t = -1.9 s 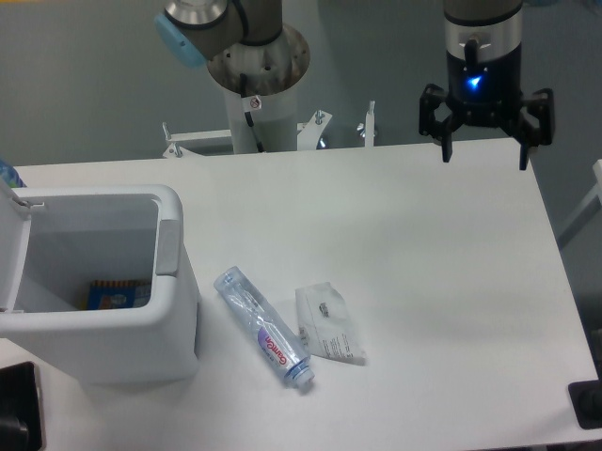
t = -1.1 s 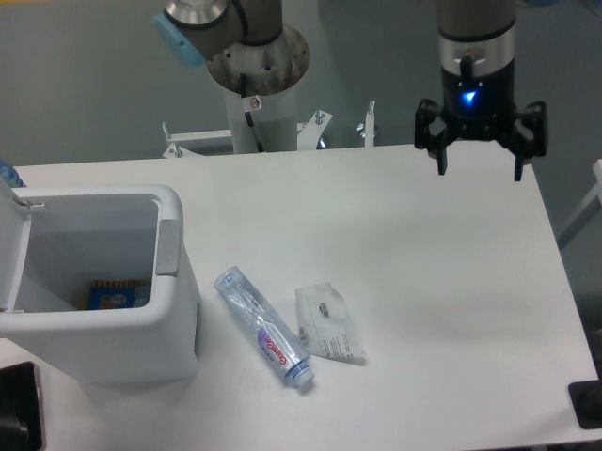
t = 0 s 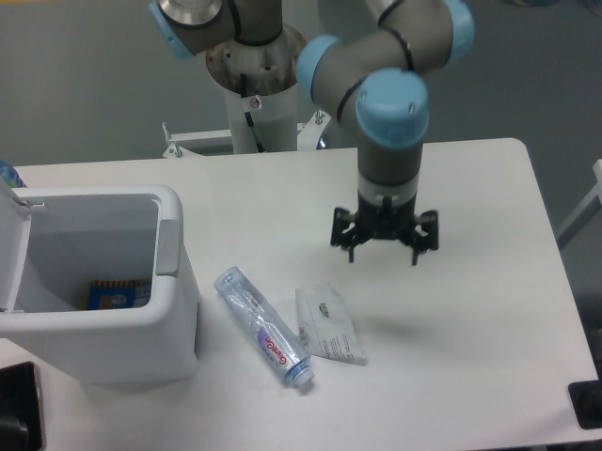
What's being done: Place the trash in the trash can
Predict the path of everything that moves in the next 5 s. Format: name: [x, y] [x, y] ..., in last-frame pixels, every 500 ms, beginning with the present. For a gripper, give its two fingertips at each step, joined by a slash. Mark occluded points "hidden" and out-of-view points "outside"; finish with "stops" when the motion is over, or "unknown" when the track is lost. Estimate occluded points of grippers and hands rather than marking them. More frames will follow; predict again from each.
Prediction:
white plastic wrapper: [328, 325] [328, 325] [328, 325] [326, 326] [337, 326] [374, 324] [408, 329] [357, 309] [248, 263] [144, 251] [62, 244]
gripper: [407, 263]/[351, 261] [375, 291]/[322, 290] [359, 295]/[309, 293] [348, 299]/[316, 297] [335, 297]/[331, 297] [378, 277]/[376, 277] [415, 289]/[413, 289] [373, 263]/[371, 263] [231, 212]/[228, 211] [92, 194]/[90, 193] [81, 207]/[79, 206]

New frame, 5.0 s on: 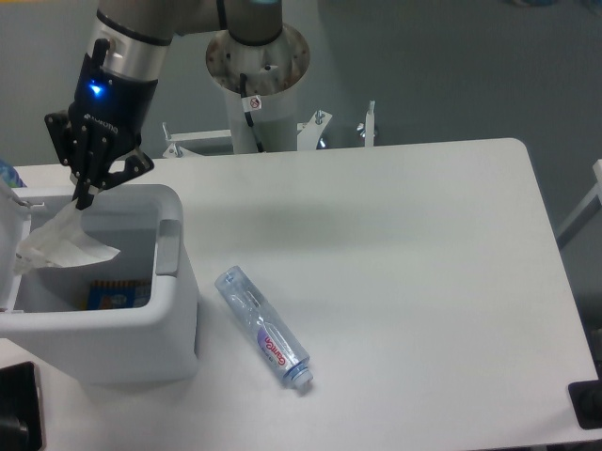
white plastic wrapper: [62, 244] [68, 258] [124, 296] stops
gripper: [81, 207]/[79, 206] [102, 231]/[72, 212] [115, 226]/[55, 190] [255, 238]/[183, 223] [342, 273]/[283, 276] [365, 305]/[314, 317] [365, 341]/[316, 358] [342, 357]/[296, 380] [333, 364]/[287, 387] [333, 371]/[288, 397] [320, 373]/[284, 393]

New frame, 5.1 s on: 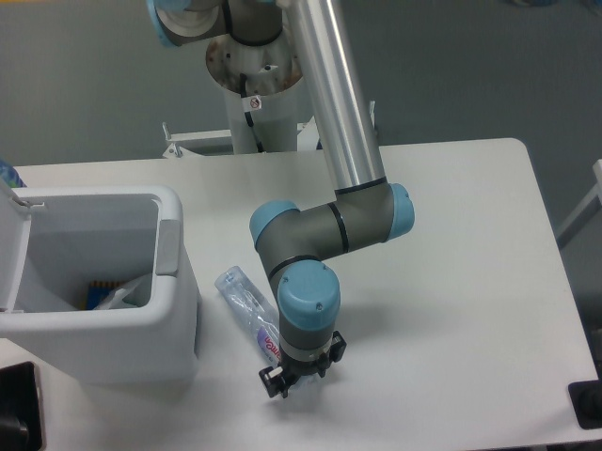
clear plastic water bottle: [263, 327] [263, 327] [264, 326] [265, 325] [265, 324] [267, 324] [282, 328] [315, 336] [310, 317] [288, 300] [202, 291]
gripper: [319, 373]/[284, 392] [317, 375]/[287, 392] [315, 377]/[289, 391] [313, 378]/[291, 390] [310, 379]/[294, 388] [310, 380]/[297, 387] [330, 385]/[317, 393] [398, 414]/[382, 424] [412, 389]/[391, 399] [337, 338]/[309, 346] [182, 311]/[151, 315]

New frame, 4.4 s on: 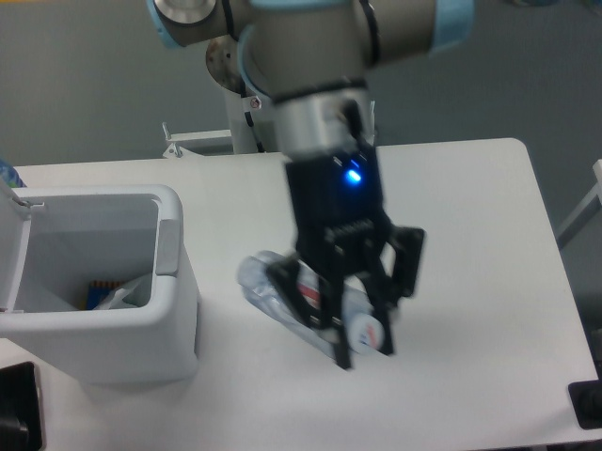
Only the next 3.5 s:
clear plastic water bottle: [307, 303] [221, 293] [135, 284] [68, 277] [71, 280] [105, 281] [113, 281] [113, 281]
gripper: [376, 349]/[350, 358] [231, 307]/[200, 312] [90, 324]/[60, 325] [79, 334]/[47, 335] [90, 334]/[44, 335] [127, 308]/[31, 310] [314, 295]/[228, 308] [420, 250]/[343, 258]

